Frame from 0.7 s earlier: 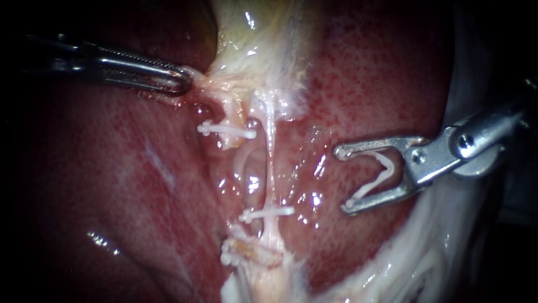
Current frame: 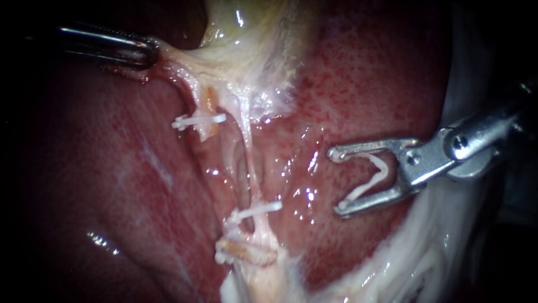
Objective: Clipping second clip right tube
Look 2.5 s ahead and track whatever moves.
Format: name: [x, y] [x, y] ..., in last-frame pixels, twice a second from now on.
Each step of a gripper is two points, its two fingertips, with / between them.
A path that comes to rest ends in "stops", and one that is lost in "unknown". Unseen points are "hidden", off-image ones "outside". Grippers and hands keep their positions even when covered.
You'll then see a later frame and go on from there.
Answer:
white surgical clip: [365, 179] [328, 185] [291, 191] [260, 198] [254, 212] [253, 215]
right gripper: [331, 154]/[339, 210] [297, 165]/[301, 215] [262, 177]/[263, 219] [232, 189]/[232, 225] [222, 201]/[229, 239] [223, 217]/[226, 229]

